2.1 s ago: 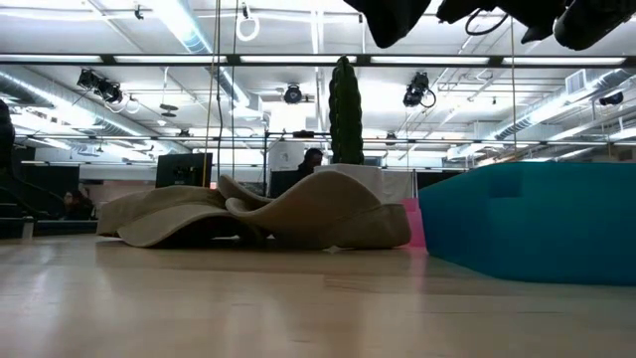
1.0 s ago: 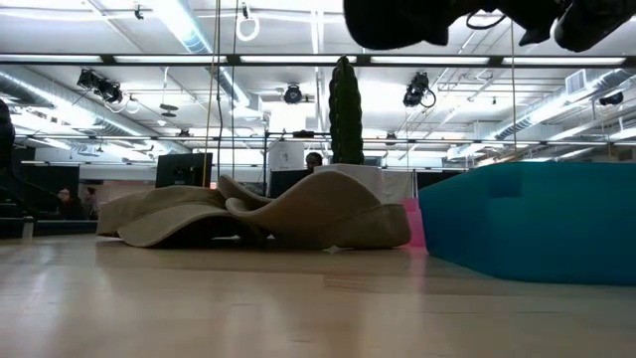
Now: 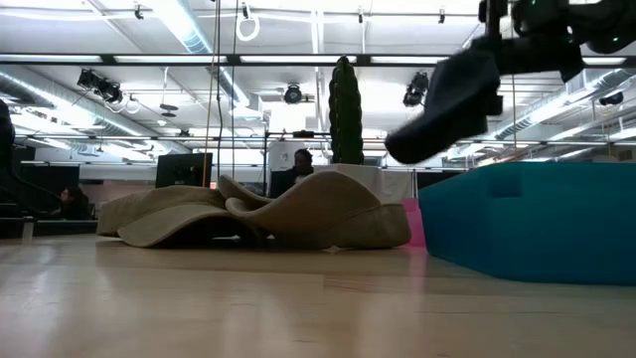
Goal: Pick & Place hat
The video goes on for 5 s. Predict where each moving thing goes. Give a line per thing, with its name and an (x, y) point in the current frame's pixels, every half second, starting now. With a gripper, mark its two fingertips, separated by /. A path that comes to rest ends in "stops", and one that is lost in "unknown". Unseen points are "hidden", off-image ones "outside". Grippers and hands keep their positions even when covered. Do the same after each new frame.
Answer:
dark grey cap: (449, 107) (465, 136) (477, 161) (471, 175) (465, 181) (464, 185) (467, 193) (471, 195) (472, 187) stops
robot's right gripper: (440, 61)/(440, 61) (450, 96)/(450, 96) (451, 124)/(451, 124) (445, 133)/(445, 133) (438, 153)/(438, 154) (441, 165)/(441, 166) (457, 181)/(457, 182) (465, 192)/(465, 193) (455, 153)/(463, 172) (468, 110)/(483, 133) (481, 145)/(494, 153)

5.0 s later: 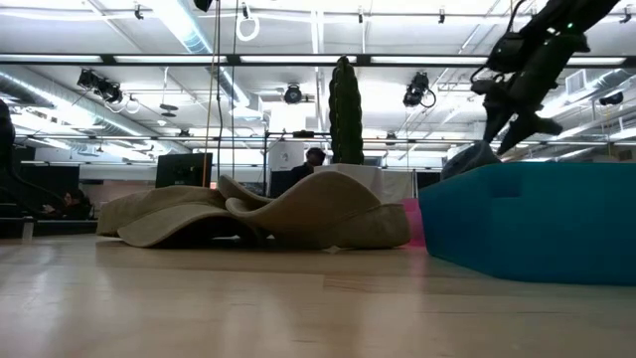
robot's left gripper: outside outside outside outside outside (275, 0)/outside (274, 2)/outside (268, 29)/(277, 13) (266, 52)/(261, 54) (262, 130)/(245, 144) (256, 179)/(237, 197)
robot's right gripper: (483, 144)/(497, 152) (478, 180)/(479, 180) (472, 183)/(472, 183) (462, 180)/(462, 180) (486, 212)/(486, 212) (480, 194)/(484, 196) (494, 161)/(522, 179) (498, 61)/(513, 108) (501, 48)/(510, 95) (500, 50)/(508, 97) (494, 54)/(503, 99)

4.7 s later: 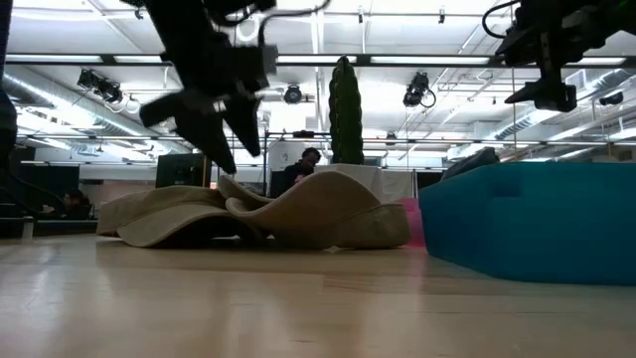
tan cap: (272, 209) (274, 206) (263, 187) (269, 120) (289, 41) (302, 23) (322, 28) (340, 35) hidden (464, 0) (435, 3)
tan cap: (180, 216) (180, 216) (171, 216) (165, 217) stops
robot's left gripper: (258, 156)/(237, 172) (253, 186)/(238, 200) (241, 180)/(240, 181) (262, 87)/(261, 87) (282, 3)/(283, 3) outside outside outside outside outside outside
robot's right gripper: (499, 52)/(507, 99) (492, 54)/(501, 99) (489, 58)/(499, 101) (487, 56)/(496, 99) (487, 62)/(497, 104) (488, 63)/(498, 105) (490, 60)/(498, 102) (491, 57)/(498, 101) (498, 53)/(504, 99) (540, 56)/(546, 103) (542, 61)/(555, 105)

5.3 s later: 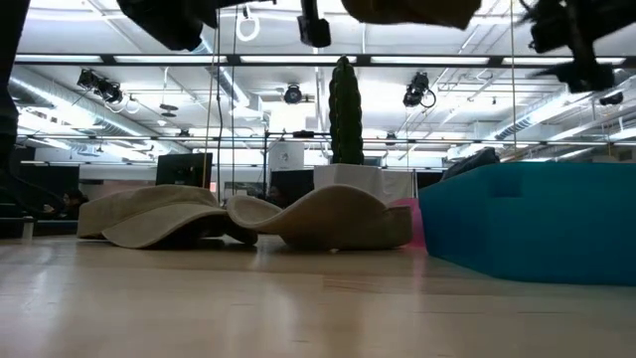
tan cap: (413, 0) hidden hidden hidden hidden (419, 0) (498, 0) (541, 15) (560, 48) (572, 78) (607, 117)
robot's right gripper: (516, 28)/(529, 76) outside/(478, 15) outside outside outside outside outside outside outside outside (581, 40)/(581, 43)

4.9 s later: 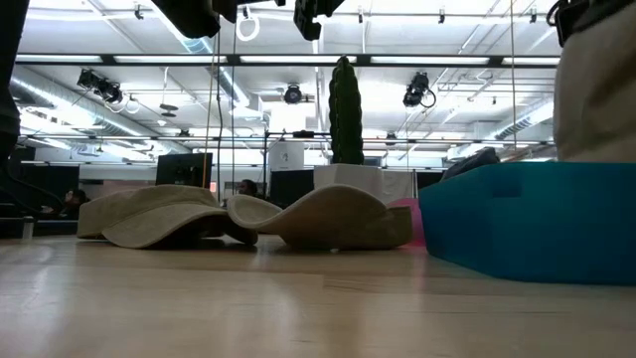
tan cap: (607, 114) (609, 133) (610, 151) (610, 157) (612, 164) (614, 155) (611, 153) (593, 155) (599, 181) hidden hidden
robot's right gripper: (577, 30)/(578, 34) (591, 84)/(592, 87) (626, 132)/(627, 135) outside (634, 127)/outside outside (633, 107)/(633, 110) (602, 80)/(602, 84) outside outside outside

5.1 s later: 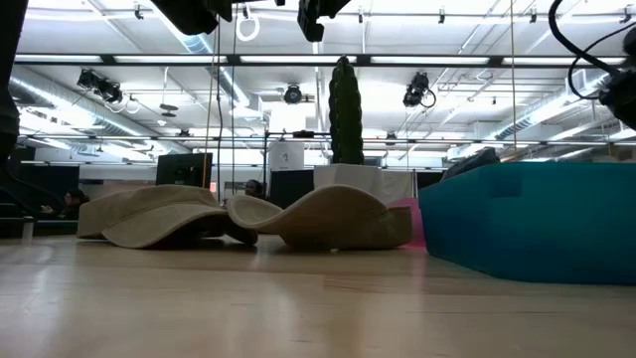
robot's left gripper: outside outside outside outside outside (233, 53)/(249, 37) (161, 112)/(179, 105) (136, 172)/(158, 172) (128, 199)/(154, 196) (117, 216)/(145, 212) (131, 227)/(135, 227)

